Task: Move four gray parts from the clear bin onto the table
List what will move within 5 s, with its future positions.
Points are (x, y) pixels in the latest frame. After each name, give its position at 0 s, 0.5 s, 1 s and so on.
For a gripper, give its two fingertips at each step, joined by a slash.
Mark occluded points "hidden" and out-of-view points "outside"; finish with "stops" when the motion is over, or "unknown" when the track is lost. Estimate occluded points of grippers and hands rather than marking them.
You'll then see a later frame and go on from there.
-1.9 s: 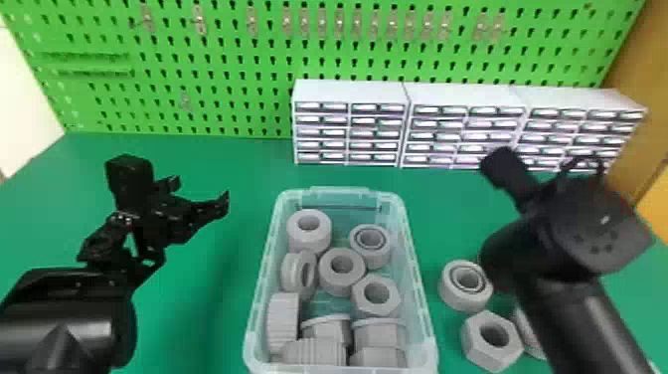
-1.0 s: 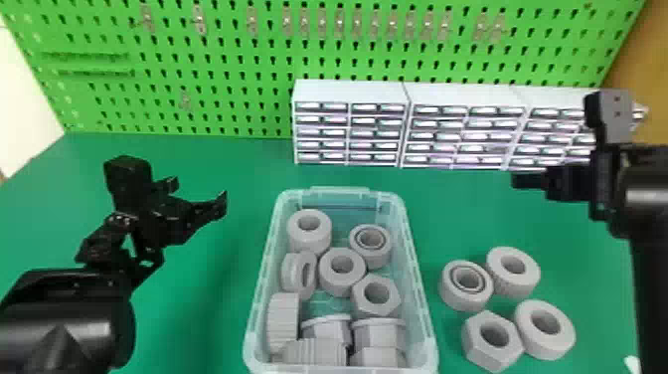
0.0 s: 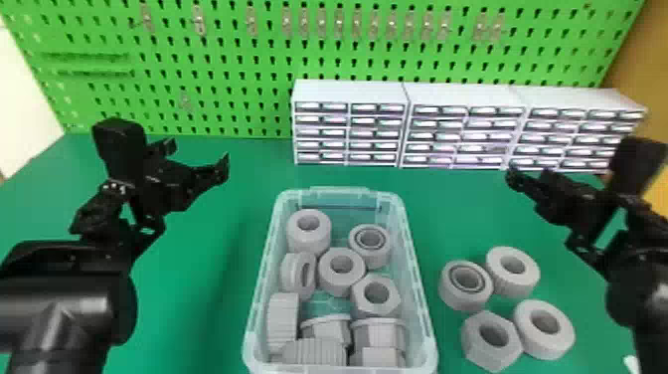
robot's left gripper: (181, 142)/(230, 155) (172, 131)/(223, 144) (173, 128)/(225, 140) (170, 123)/(223, 135) (172, 111)/(227, 125) (170, 107)/(225, 122) (169, 110)/(225, 125) (162, 115)/(218, 129) (159, 120)/(215, 134) (160, 123)/(215, 136) (164, 126)/(219, 138)
robot's right gripper: (511, 166)/(541, 169) (554, 175)/(587, 179) (541, 159)/(574, 161) (514, 160)/(546, 160) (502, 146)/(534, 145) (492, 144)/(524, 141) (495, 146)/(528, 144) (491, 151)/(524, 148) (487, 143)/(519, 139) stops

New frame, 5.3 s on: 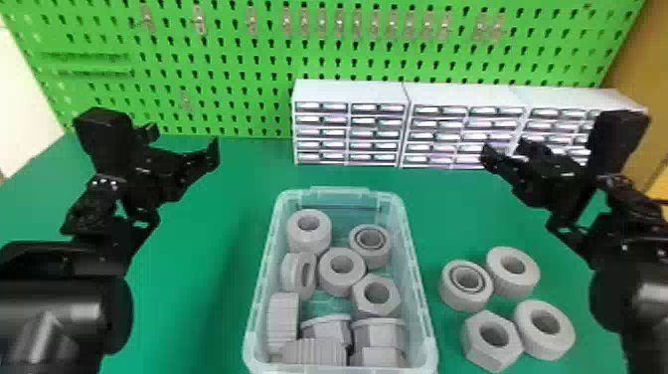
robot's right gripper: (486, 143)/(518, 139) (487, 143)/(520, 139) (485, 143)/(518, 139) (483, 142)/(516, 138) (484, 142)/(516, 138) (486, 141)/(519, 137) (486, 143)/(519, 139) (486, 139)/(520, 135) (484, 139)/(517, 135) (482, 139)/(515, 135) (479, 131)/(513, 126)

